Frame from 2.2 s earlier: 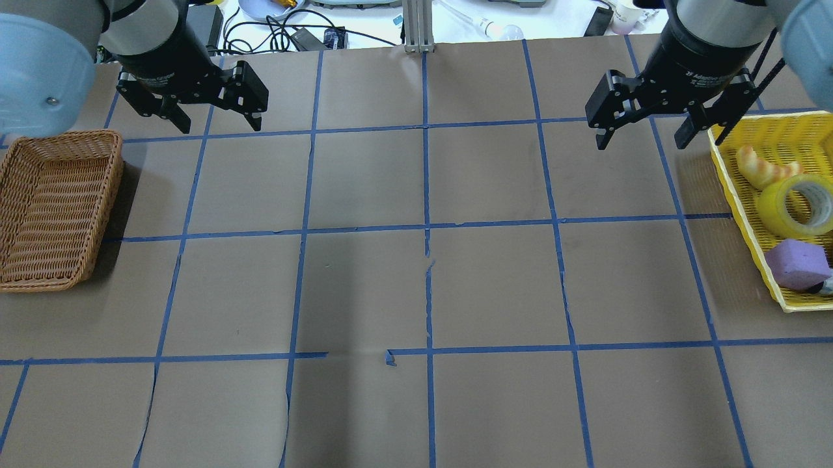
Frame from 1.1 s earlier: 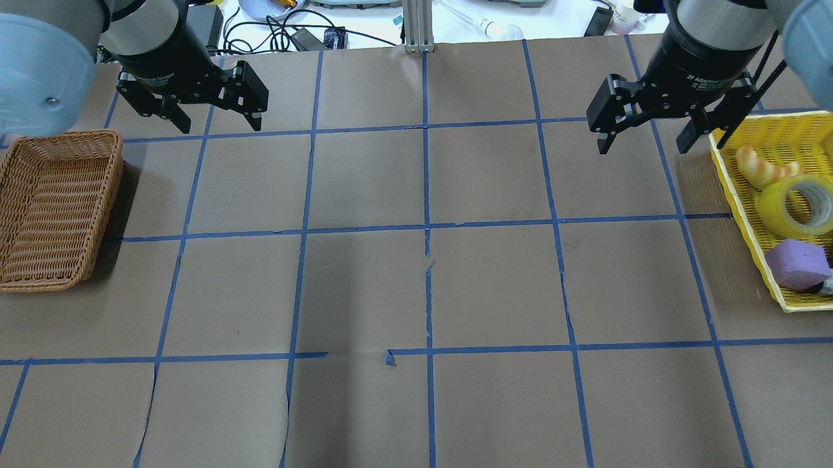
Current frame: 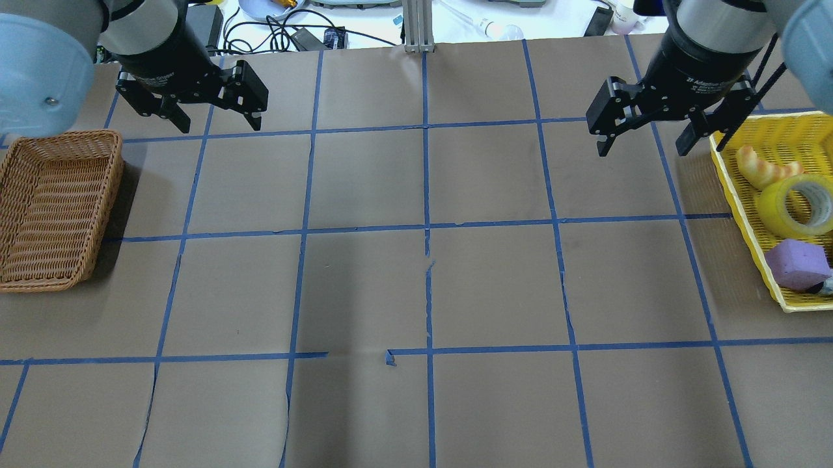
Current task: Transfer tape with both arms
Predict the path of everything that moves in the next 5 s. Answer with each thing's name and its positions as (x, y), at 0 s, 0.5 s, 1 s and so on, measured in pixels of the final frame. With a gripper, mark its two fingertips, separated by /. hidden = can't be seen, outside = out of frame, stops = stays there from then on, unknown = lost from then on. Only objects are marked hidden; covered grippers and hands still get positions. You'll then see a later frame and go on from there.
yellow tape roll: (797, 207) (797, 207) (797, 207) (797, 207) (797, 207) (797, 207) (797, 207) (797, 207) (797, 207) (799, 205) (811, 188)
robot's right gripper: (603, 150)/(676, 150) (591, 154)/(664, 153) (581, 159)/(653, 156) (593, 158)/(665, 153) (673, 131)/(746, 135) (766, 137)/outside (793, 176)/outside (783, 185)/outside (758, 180)/(810, 197) (763, 187)/(804, 198) (779, 179)/(792, 182)

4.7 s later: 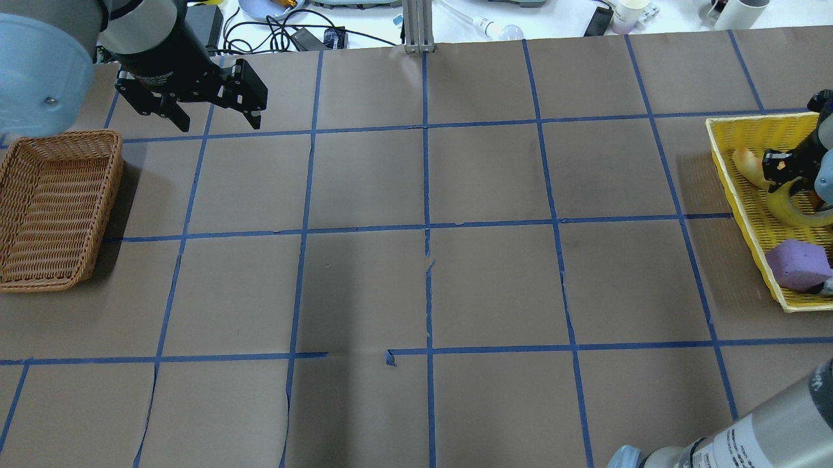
yellow tape roll: (803, 203) (818, 175) (716, 157) (553, 189) (451, 230) (427, 250) (433, 267) stops
robot's left gripper: (191, 127)/(256, 123) (191, 127)/(256, 123) (191, 127)/(255, 123) (190, 127)/(255, 123) (190, 126)/(255, 122) (190, 126)/(255, 122) (189, 126)/(255, 122) (189, 125)/(254, 121) (189, 126)/(254, 122) (203, 133)/(265, 129) (305, 189)/(361, 191)
robot's right gripper: (771, 186)/(792, 192) (787, 164)/(801, 167) (692, 130)/(705, 136) (515, 164)/(524, 172) (422, 209)/(429, 218) (406, 230)/(411, 239) (415, 247)/(421, 256) (406, 241)/(420, 265) (434, 181)/(455, 212) (534, 137)/(582, 168) (577, 113)/(645, 125)

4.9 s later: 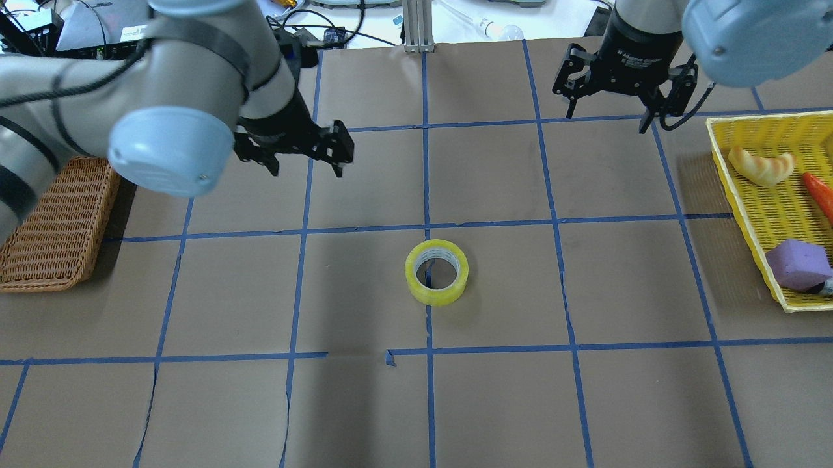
yellow tape roll: (436, 272) (436, 272) (436, 272) (436, 271) (437, 268) (414, 226) (324, 163) (205, 141) (82, 165) (41, 191) (50, 203)
robot's left gripper: (279, 171)/(337, 171) (358, 239)/(408, 243) (386, 265)/(433, 271) (392, 264)/(436, 268) (407, 267)/(423, 268) (396, 234)/(407, 233) (307, 163)/(318, 163) (174, 137)/(184, 137) (40, 165)/(50, 167) (14, 185)/(23, 187) (35, 199)/(43, 201)
robot's right gripper: (571, 115)/(637, 129) (574, 120)/(645, 129) (576, 131)/(648, 129) (579, 143)/(652, 136) (576, 149)/(647, 140) (575, 149)/(645, 140) (573, 140)/(644, 131) (573, 140)/(643, 131) (572, 139)/(642, 129) stops

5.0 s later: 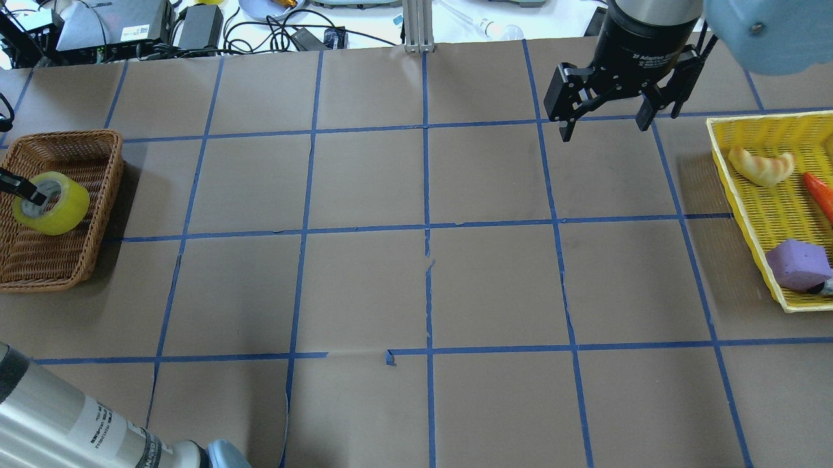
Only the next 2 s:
robot's left gripper: (35, 199)/(43, 201) (12, 180)/(39, 191) (15, 125)/(59, 137) (124, 102)/(184, 102) (189, 130)/(255, 129)

